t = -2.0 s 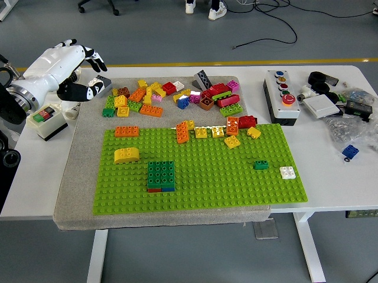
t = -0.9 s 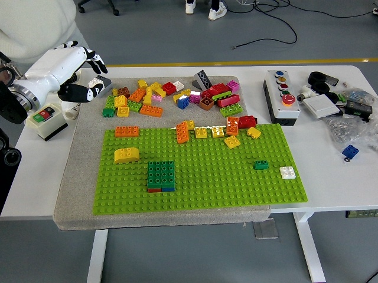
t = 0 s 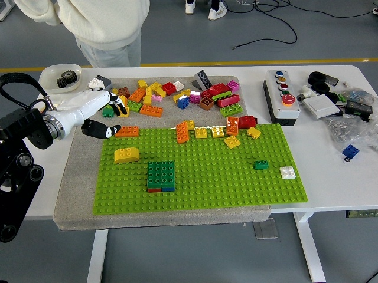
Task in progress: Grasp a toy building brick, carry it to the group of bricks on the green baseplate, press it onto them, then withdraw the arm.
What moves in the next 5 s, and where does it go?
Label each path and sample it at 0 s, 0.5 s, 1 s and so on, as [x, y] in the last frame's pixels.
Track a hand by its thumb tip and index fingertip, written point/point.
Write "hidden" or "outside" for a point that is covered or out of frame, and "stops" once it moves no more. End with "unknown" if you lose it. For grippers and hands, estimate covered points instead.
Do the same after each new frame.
white and black five-fingered robot hand: [120, 126]/[126, 114] [128, 147]/[133, 131] [129, 155]/[136, 131] [129, 159]/[136, 132] [125, 160]/[131, 139] [125, 162]/[132, 144] [126, 162]/[132, 145] [126, 162]/[132, 147] [128, 162]/[134, 149] [128, 157]/[133, 144] [126, 160]/[131, 145]

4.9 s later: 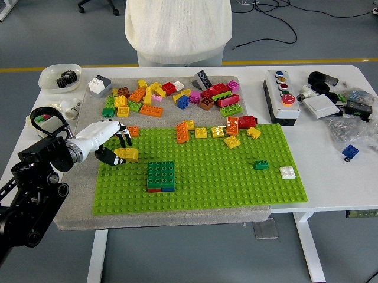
white and black five-fingered robot hand: [126, 160]/[131, 146] [126, 160]/[131, 143] [131, 162]/[134, 147] [131, 161]/[134, 148] [132, 160]/[136, 148] [134, 163]/[138, 148] [137, 167]/[142, 142] [136, 167]/[139, 144] [135, 163]/[137, 147] stops

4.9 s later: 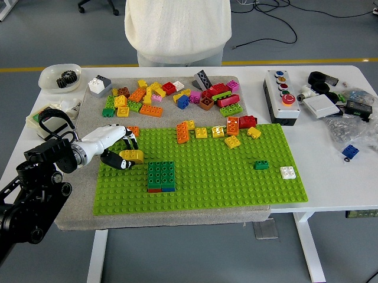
yellow curved toy brick: [131, 157] [130, 155] [129, 147] [128, 136] [129, 140] [133, 149] [139, 155] [147, 160] [156, 165] [159, 166] [159, 167]
white and black five-fingered robot hand: [135, 163]/[136, 149] [134, 162]/[135, 147] [133, 154]/[134, 140] [133, 144]/[134, 127] [133, 148]/[134, 131] [137, 157]/[138, 141] [143, 163]/[146, 146] [152, 169]/[154, 151] [161, 174]/[163, 155] [164, 175]/[166, 156] [164, 176]/[166, 158]

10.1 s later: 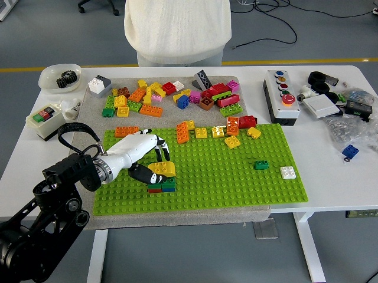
white and black five-fingered robot hand: [167, 177]/[168, 160] [166, 179]/[167, 162] [166, 178]/[167, 162] [166, 177]/[167, 161] [166, 178]/[167, 162] [166, 179]/[169, 160] [165, 178]/[170, 157] [166, 173]/[171, 150] [170, 167]/[172, 140] [175, 171]/[171, 144] [172, 174]/[167, 147]

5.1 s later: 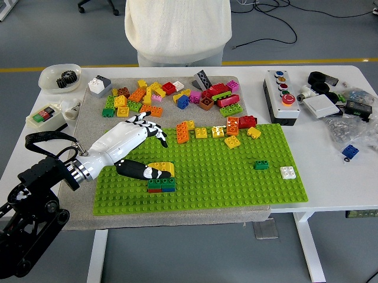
white and black five-fingered robot hand: [171, 175]/[167, 147] [166, 185]/[162, 157] [162, 189]/[158, 163] [164, 189]/[159, 163] [166, 190]/[161, 164] [166, 193]/[162, 167] [166, 194]/[161, 169] stops

